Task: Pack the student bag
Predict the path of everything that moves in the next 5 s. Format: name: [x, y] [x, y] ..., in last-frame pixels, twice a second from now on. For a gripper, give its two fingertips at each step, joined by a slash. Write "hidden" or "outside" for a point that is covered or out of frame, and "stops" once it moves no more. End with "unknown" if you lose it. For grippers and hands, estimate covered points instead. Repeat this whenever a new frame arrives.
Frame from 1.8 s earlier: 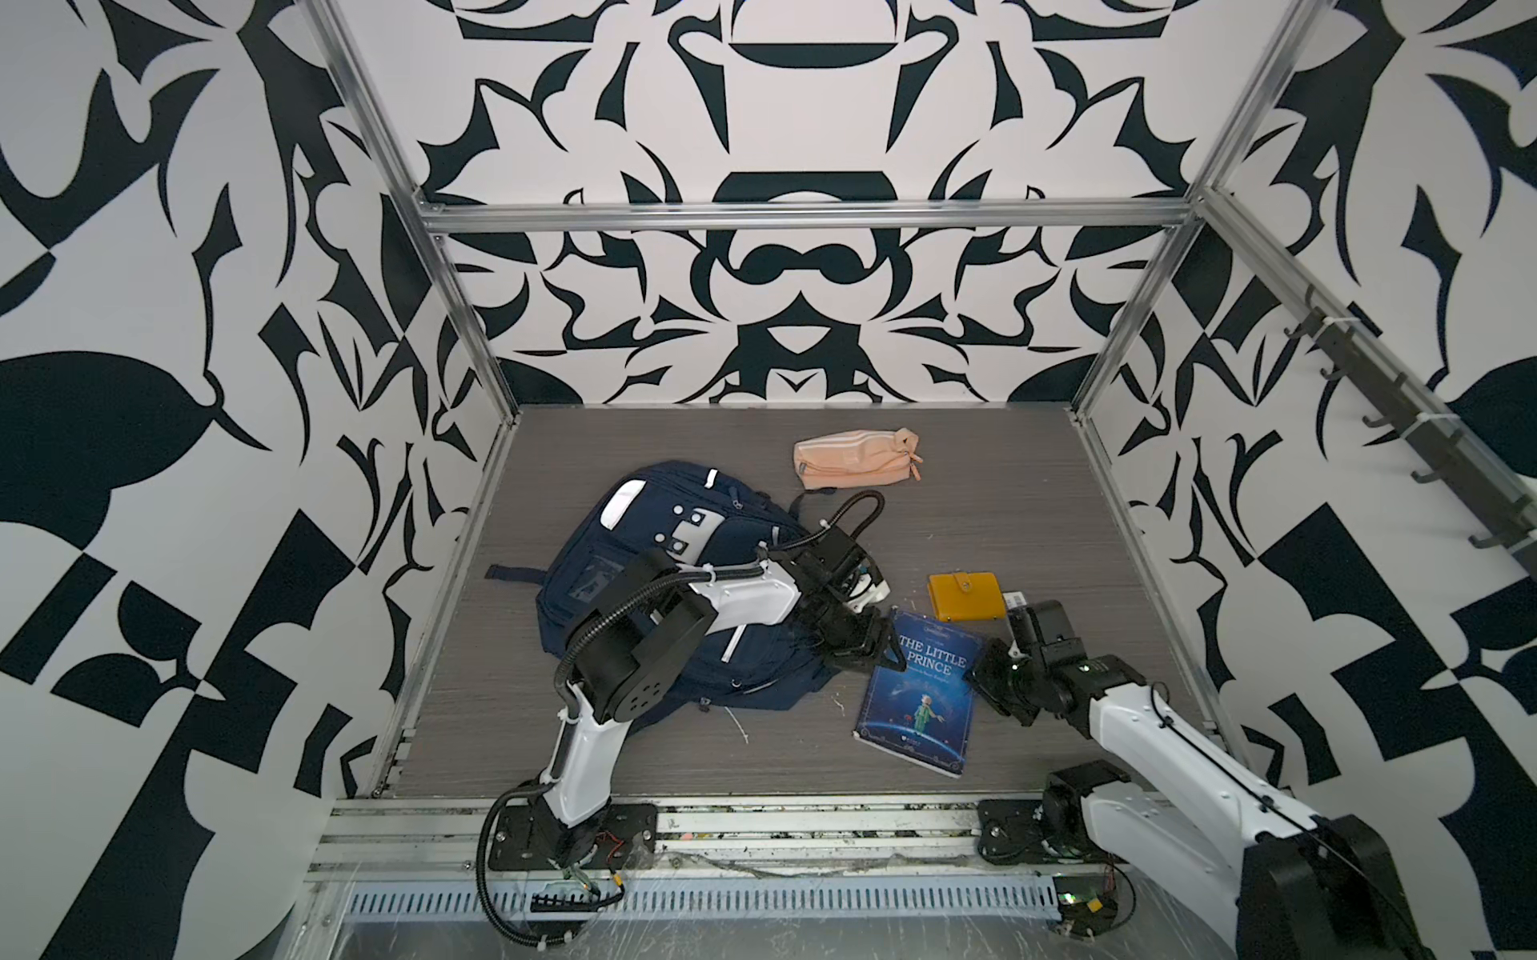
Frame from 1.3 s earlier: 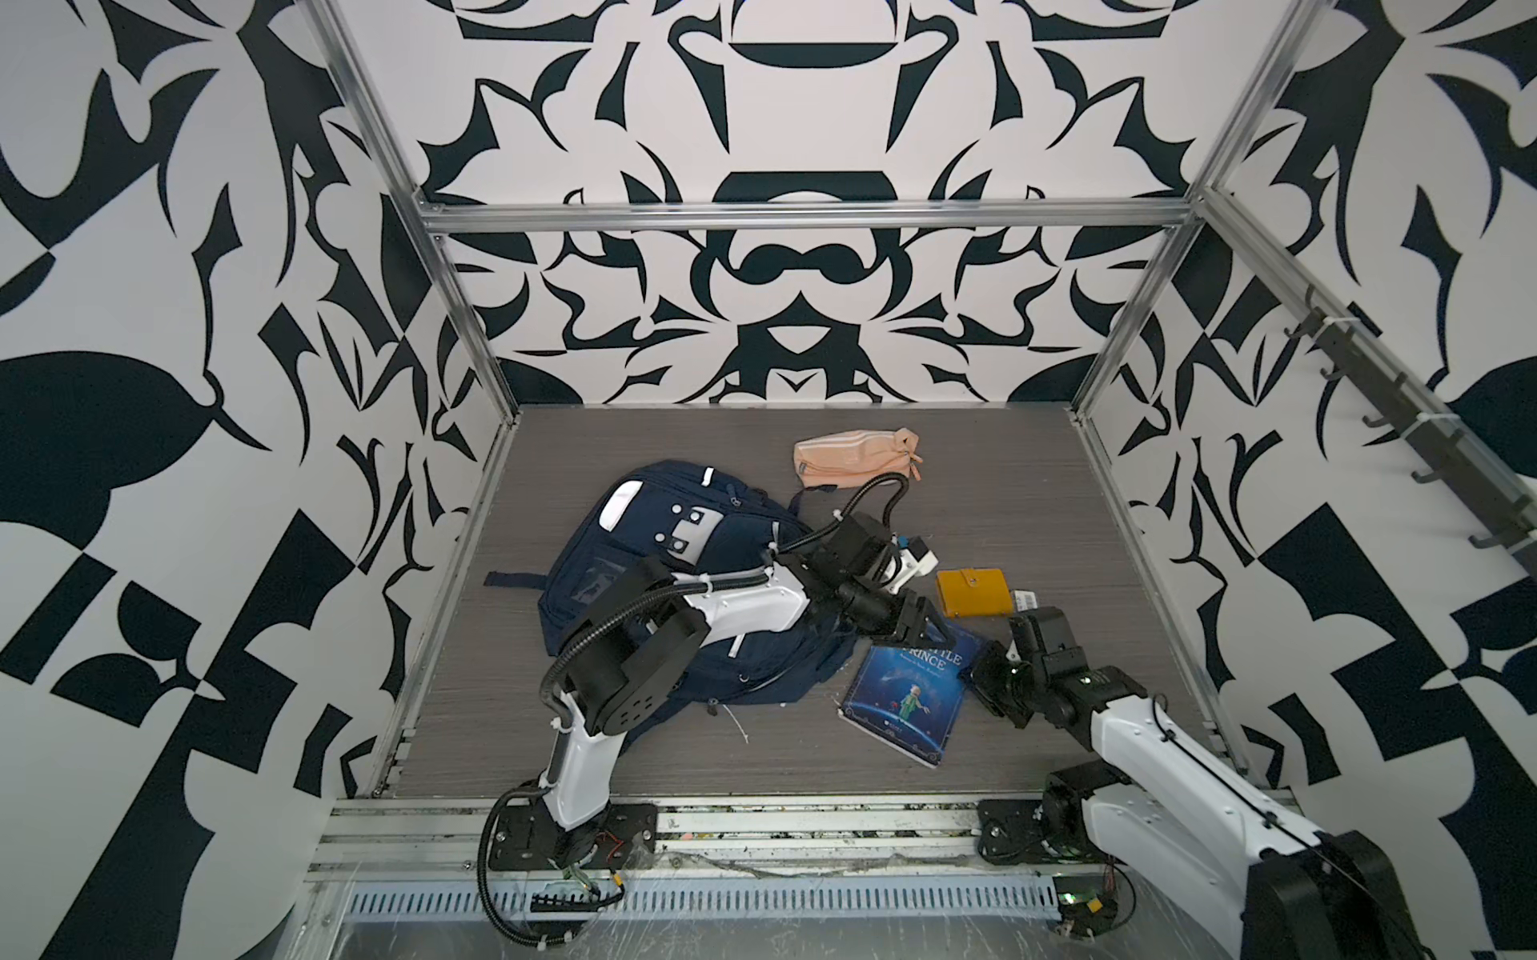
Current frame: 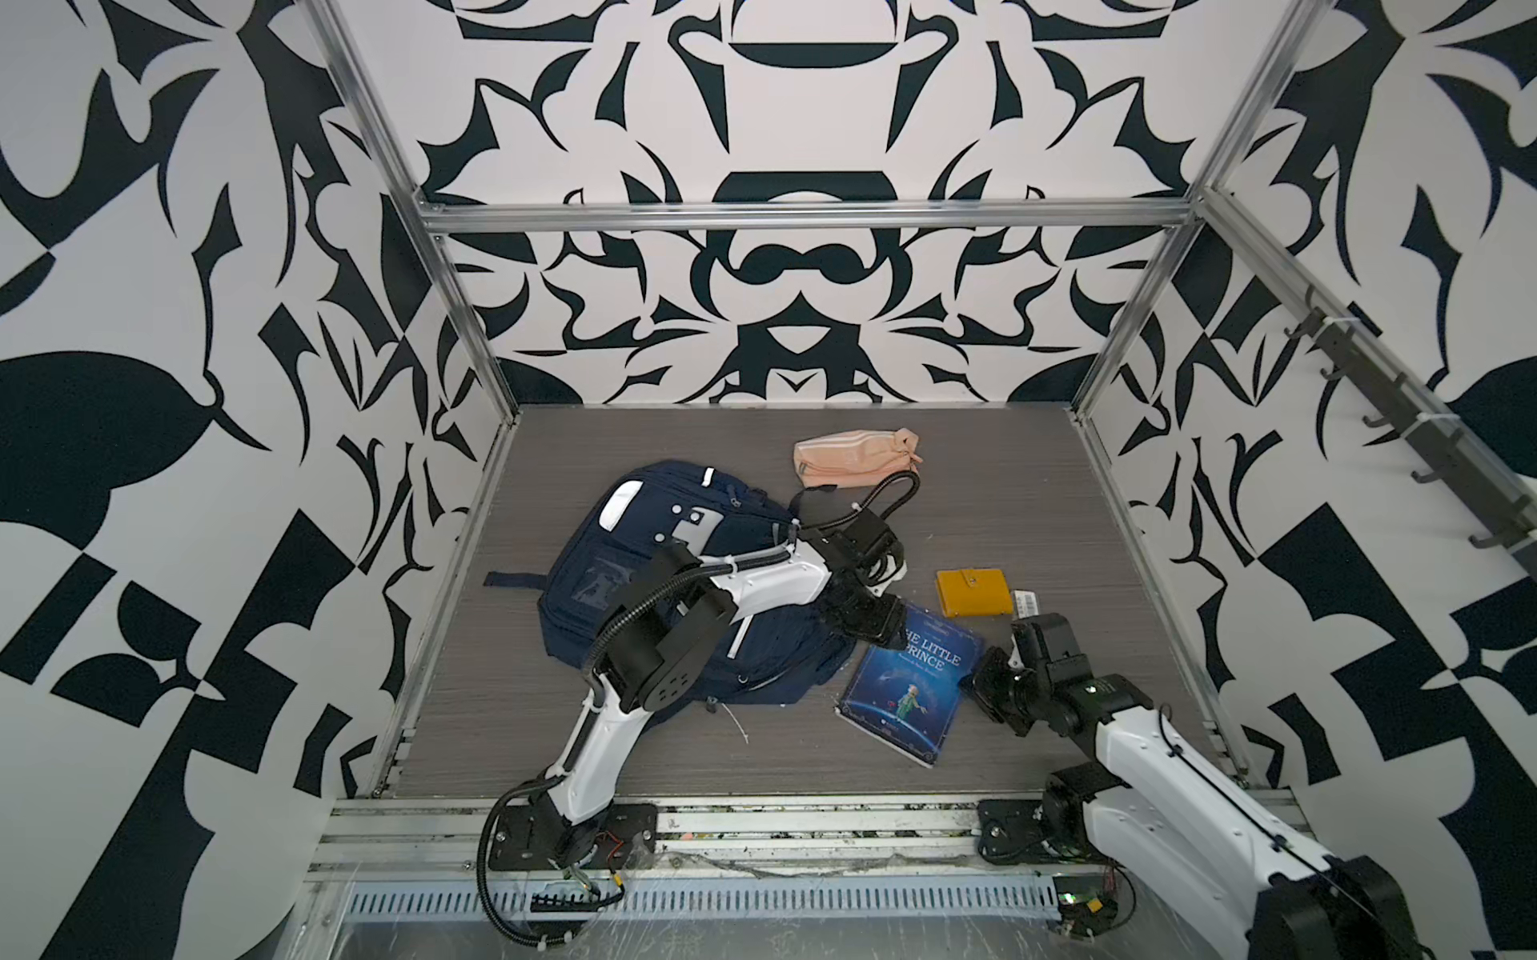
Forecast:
navy blue backpack: [692, 588] [692, 588] [692, 588] [692, 588] [692, 588] [692, 588] [692, 588] [693, 588] [701, 589] [720, 590] [733, 577]
blue Little Prince book: [910, 684] [915, 677] [895, 656] [848, 617] [841, 650] [861, 632] [887, 609] [932, 576] [946, 575] [951, 577] [925, 570]
left gripper: [908, 646]/[893, 646] [926, 644]/[911, 641] [913, 626]/[898, 622] [862, 586]/[848, 588] [857, 614]/[843, 614] [839, 589]/[823, 597] [815, 563]/[799, 577] [778, 547]/[768, 562] [779, 580]/[766, 588] [781, 555]/[771, 563] [766, 500]/[764, 509]
right gripper: [965, 679]/[982, 710] [964, 682]/[981, 712] [958, 653]/[975, 682] [934, 569]/[958, 605] [886, 571]/[908, 593] [896, 575]/[917, 597] [914, 574]/[934, 596] [959, 554]/[973, 580] [975, 554]/[987, 578] [980, 561]/[992, 585] [955, 555]/[967, 579]

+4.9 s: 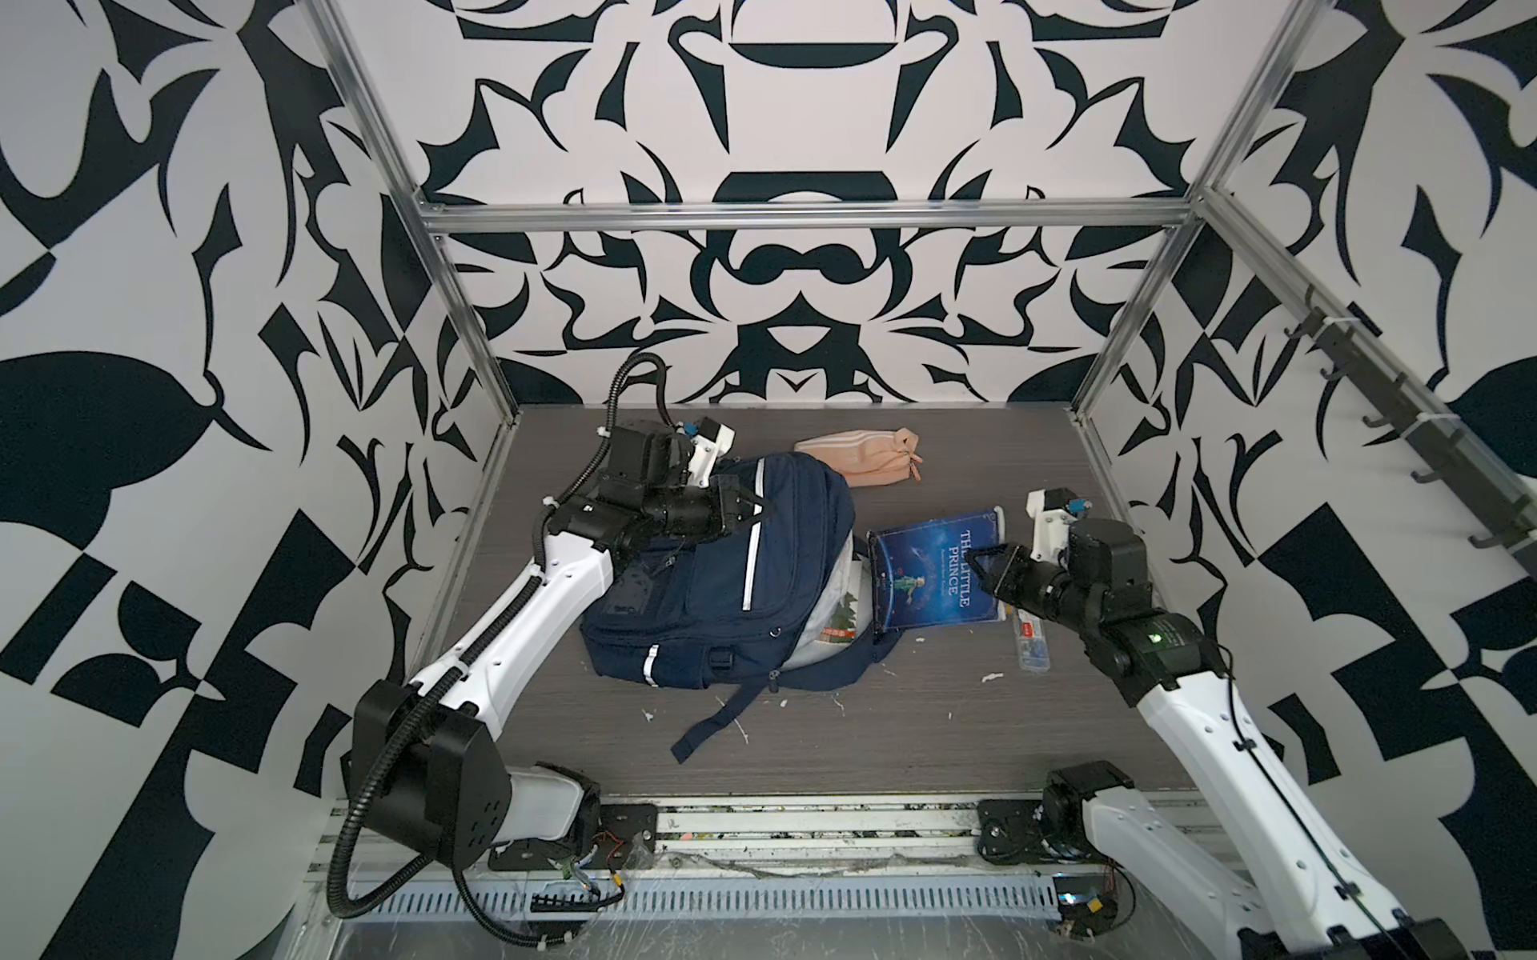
navy blue backpack: [728, 578] [757, 571] [753, 575] [753, 576] [760, 586] [763, 593] [761, 593] [759, 593] [763, 590] [776, 581] [790, 572]
blue Little Prince book: [939, 571] [867, 566] hidden hidden hidden hidden hidden hidden hidden hidden hidden
left gripper: [764, 502]/[761, 511] [776, 492]/[773, 502] [780, 498]/[778, 507] [780, 501]/[778, 510] [789, 513]/[785, 523] [772, 573]/[766, 586] [735, 659]/[726, 678] [717, 676]/[707, 691] [705, 672]/[696, 685] [706, 652]/[700, 662] [720, 631]/[715, 641]
right gripper: [970, 557]/[982, 581] [893, 550]/[905, 574] [865, 562]/[874, 586] [867, 556]/[872, 588] [896, 563]/[901, 596] [888, 593]/[895, 626] [850, 629]/[858, 665] [825, 627]/[837, 660] [845, 642]/[854, 678] [847, 686]/[867, 722] [832, 700]/[859, 734]

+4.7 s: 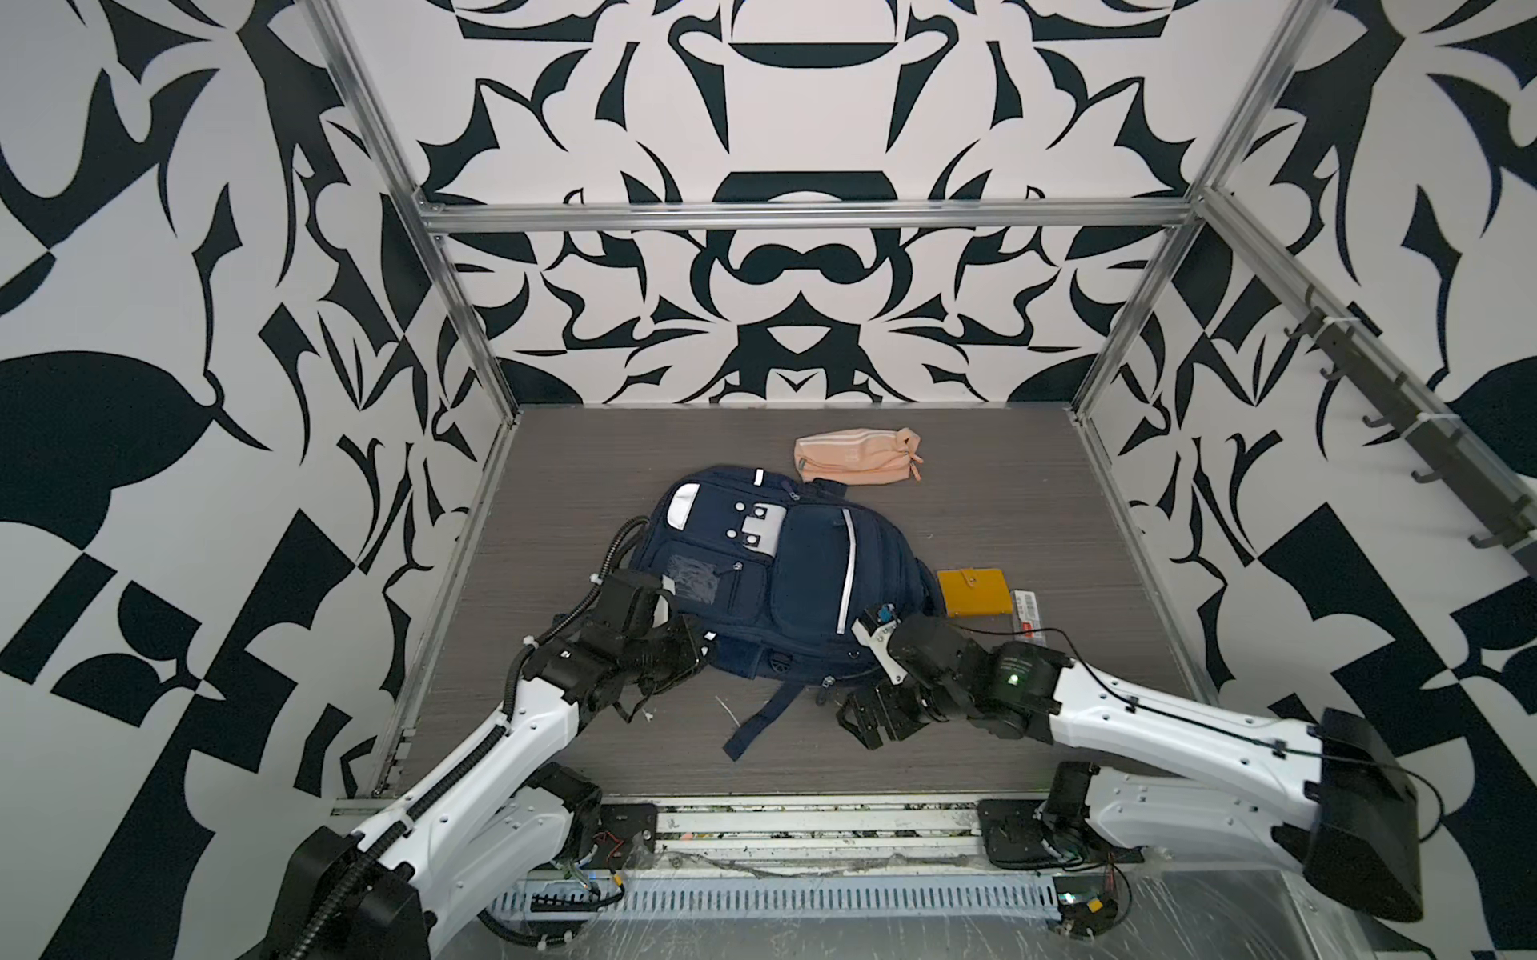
left gripper: [711, 638]/[706, 648] [726, 626]/[721, 636] [734, 622]/[729, 631] [740, 620]/[735, 630] [730, 620]/[725, 630] [710, 622]/[705, 631] [690, 623]/[685, 633] [675, 637]/[670, 646] [674, 641]/[670, 650] [681, 633]/[676, 643] [684, 633]/[679, 643]
right gripper: [841, 708]/[867, 744] [827, 694]/[853, 727] [838, 676]/[859, 713] [859, 670]/[880, 712] [874, 671]/[895, 713] [886, 672]/[905, 713] [898, 674]/[916, 713] [903, 678]/[918, 713] [886, 683]/[906, 713] [868, 686]/[884, 717] [849, 686]/[862, 714]

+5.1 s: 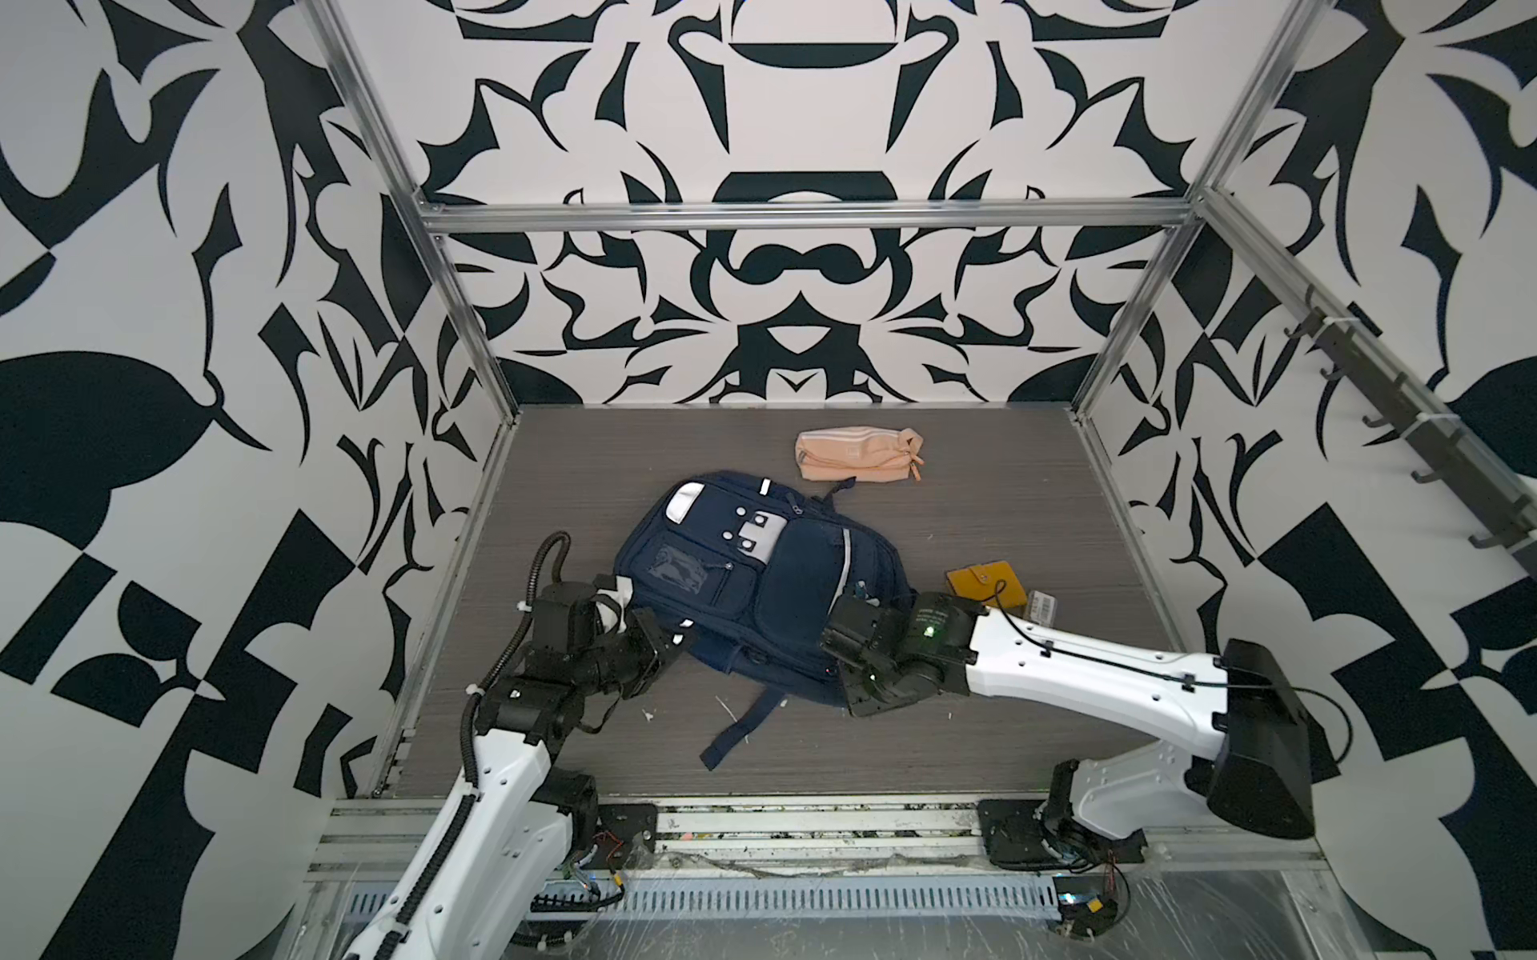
navy blue backpack: [761, 590] [761, 590] [761, 590] [761, 590] [765, 590] [758, 590] [751, 588] [745, 592] [727, 599] stops
left gripper: [684, 634]/[680, 643] [684, 634]/[680, 643] [684, 634]/[680, 643] [684, 634]/[680, 643] [682, 641]/[678, 651] [669, 637]/[664, 647] [661, 638]/[657, 648] [672, 615]/[665, 635] [746, 644]/[735, 675] [793, 660]/[777, 692] [800, 664]/[781, 696]
right gripper: [845, 686]/[857, 713] [841, 691]/[855, 718] [844, 694]/[858, 719] [850, 696]/[865, 720] [899, 683]/[907, 701] [906, 670]/[915, 686] [902, 660]/[911, 676] [891, 663]/[902, 678] [854, 678]/[868, 693] stops

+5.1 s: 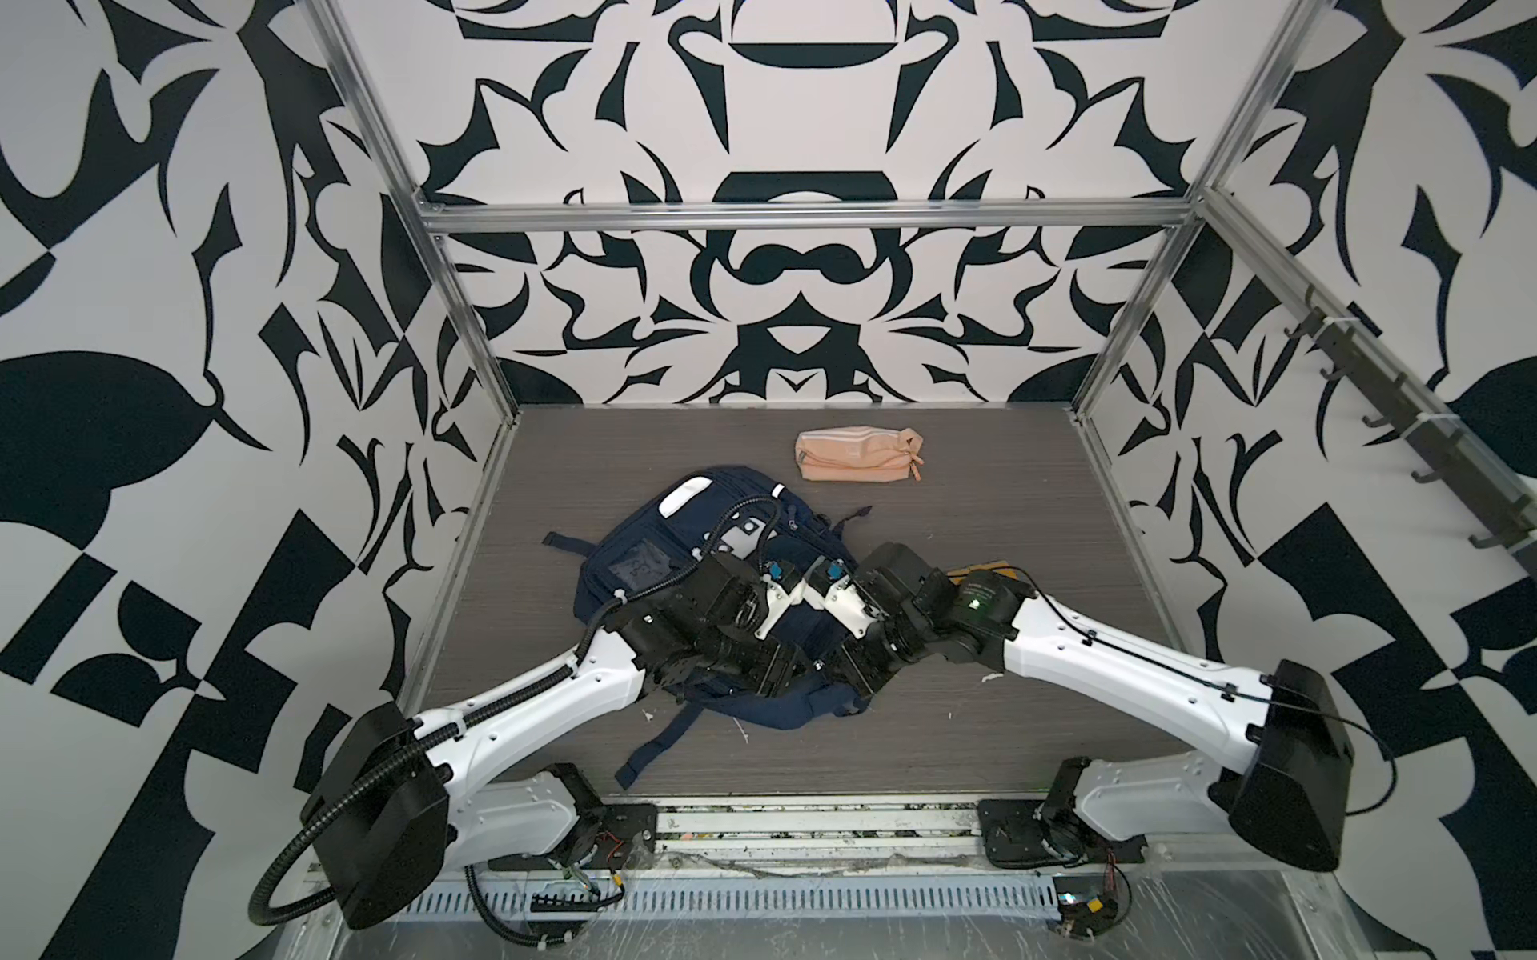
navy blue backpack: [723, 598] [728, 593] [729, 593] [730, 593] [726, 600] [711, 618] [700, 627] stops
left gripper: [800, 665]/[780, 696] [790, 682]/[771, 713] [785, 687]/[768, 715] [776, 694]/[761, 718] [739, 713]/[725, 736] [761, 696]/[745, 724] [787, 680]/[771, 710] [790, 677]/[775, 706] [778, 686]/[764, 713] [757, 701]/[742, 725] [742, 706]/[728, 730]
right gripper: [845, 677]/[860, 691] [857, 670]/[872, 684] [870, 665]/[883, 680] [884, 660]/[896, 674] [883, 619]/[902, 639] [854, 629]/[883, 654] [835, 644]/[865, 671] [829, 637]/[858, 666] [833, 619]/[865, 648] [829, 588]/[850, 607] [819, 576]/[841, 595]

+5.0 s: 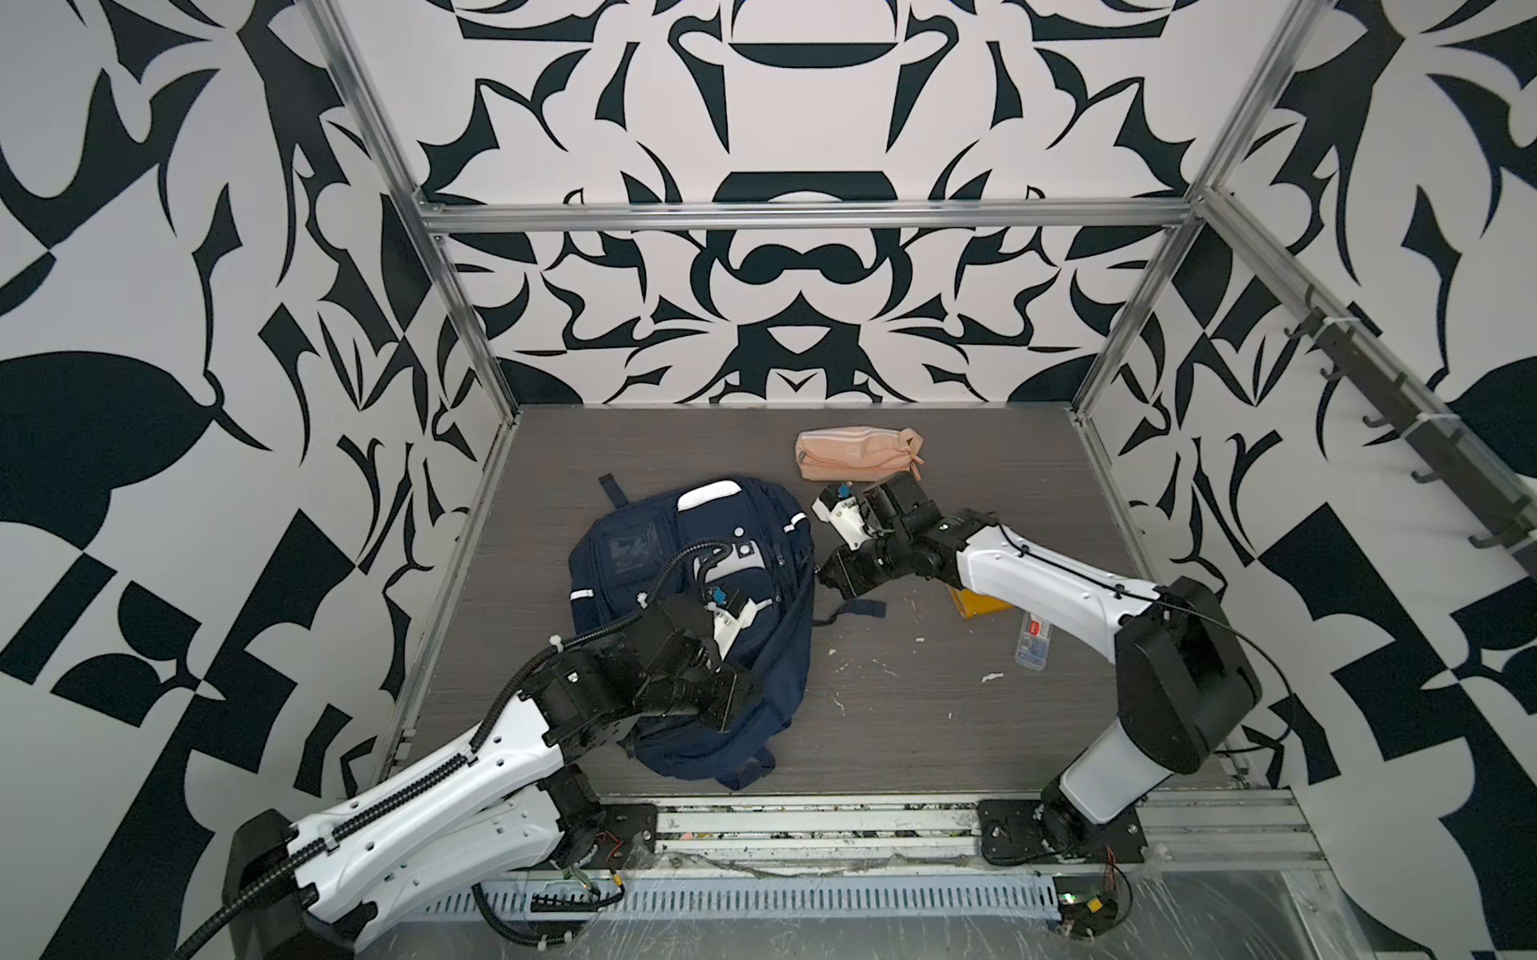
navy blue backpack: [694, 626] [696, 638] [700, 643] [703, 644] [705, 645] [707, 646] [713, 650] [732, 662] stops
left gripper: [742, 706]/[728, 730] [738, 716]/[726, 740] [772, 710]/[754, 742] [760, 686]/[744, 719] [734, 659]/[723, 691] [720, 642]/[712, 672] [721, 639]/[715, 666] stops
right gripper: [819, 576]/[841, 595] [827, 572]/[859, 591] [819, 558]/[837, 577] [804, 559]/[819, 576] [789, 565]/[804, 579] [780, 569]/[795, 582] [785, 572]/[801, 586] [813, 585]/[828, 597] [818, 592]/[833, 603] stops

